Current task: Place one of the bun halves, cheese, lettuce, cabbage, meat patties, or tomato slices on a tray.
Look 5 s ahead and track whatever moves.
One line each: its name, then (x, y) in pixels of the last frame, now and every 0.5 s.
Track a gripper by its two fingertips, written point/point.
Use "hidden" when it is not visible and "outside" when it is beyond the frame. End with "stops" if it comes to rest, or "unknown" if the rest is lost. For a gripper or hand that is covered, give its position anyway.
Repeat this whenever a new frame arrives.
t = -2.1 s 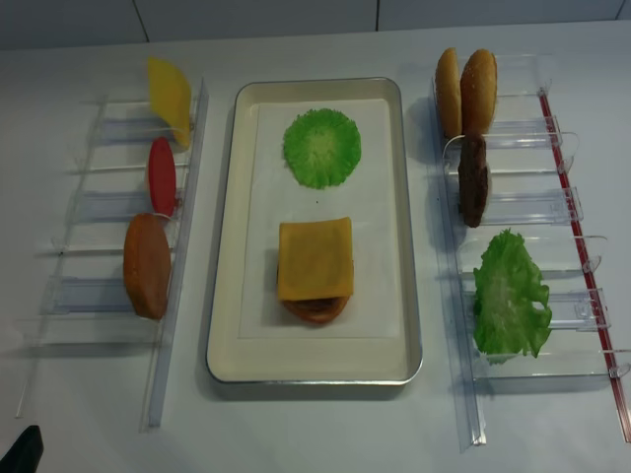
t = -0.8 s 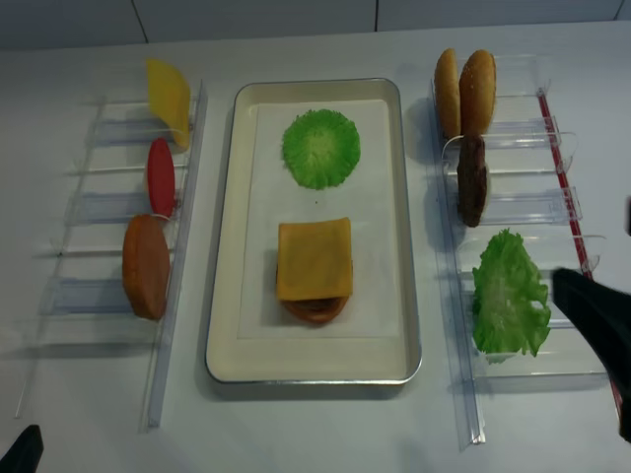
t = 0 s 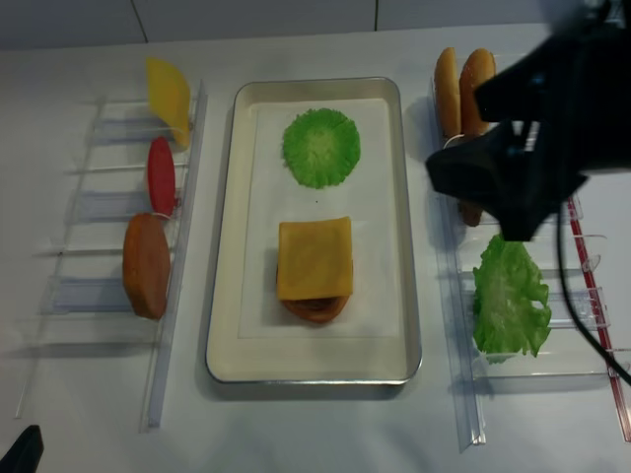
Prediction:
sesame bun top: (450, 94) (450, 94) (450, 94) (450, 94) (450, 94) (450, 94) (450, 94) (450, 94) (446, 89) (445, 81) (446, 46)
sesame bun top: (478, 94) (478, 94) (478, 94) (478, 94) (478, 94) (478, 94) (478, 94) (478, 94) (474, 93) (467, 93) (465, 94)
right gripper: (430, 168)/(477, 99) (400, 105)/(445, 84) (418, 61)/(471, 51) (415, 64)/(470, 54) (420, 79)/(471, 69) (422, 83)/(467, 75) (432, 80)/(463, 76) (435, 78)/(461, 75) (433, 69)/(458, 65) (432, 54)/(457, 50) (431, 18)/(461, 15)

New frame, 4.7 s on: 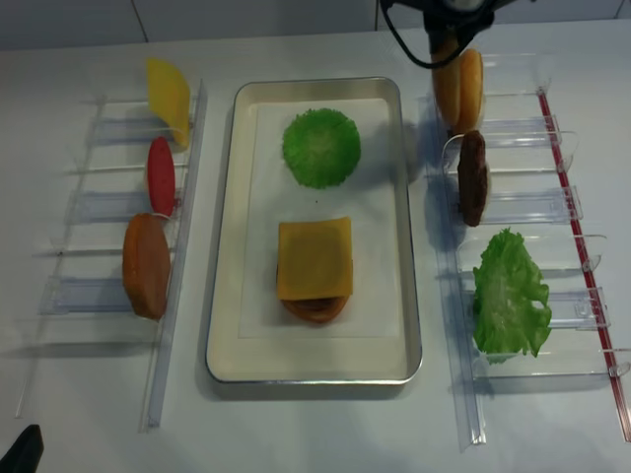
sesame bun top: (447, 78) (445, 35) (440, 138) (412, 210) (348, 213) (326, 226) (315, 234) (313, 244) (312, 242) stops
right gripper: (434, 49)/(459, 45) (430, 6)/(461, 4) (430, 106)/(454, 111) (409, 177)/(427, 188) (354, 181)/(369, 196) (334, 188)/(349, 204) (323, 196)/(338, 211) (319, 207)/(334, 221) (318, 203)/(333, 219) stops

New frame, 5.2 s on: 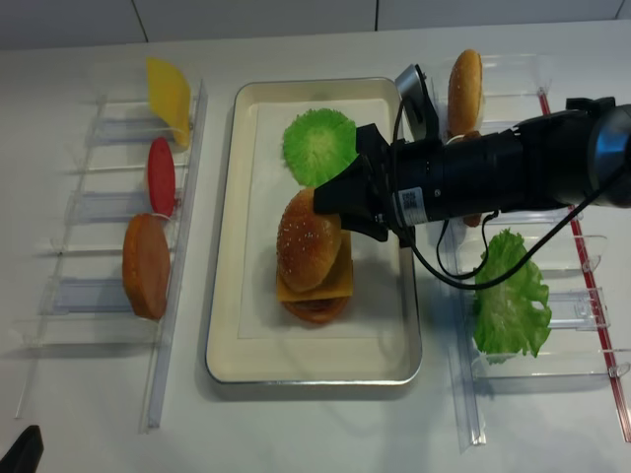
sesame bun top: (310, 239) (316, 249) stops
right gripper: (315, 201)/(330, 217) (311, 204)/(337, 241) (312, 212)/(338, 241) (317, 216)/(340, 236) (335, 210)/(370, 212) (381, 136)/(417, 123) (441, 61)/(473, 49) (519, 93)/(573, 112) outside outside outside

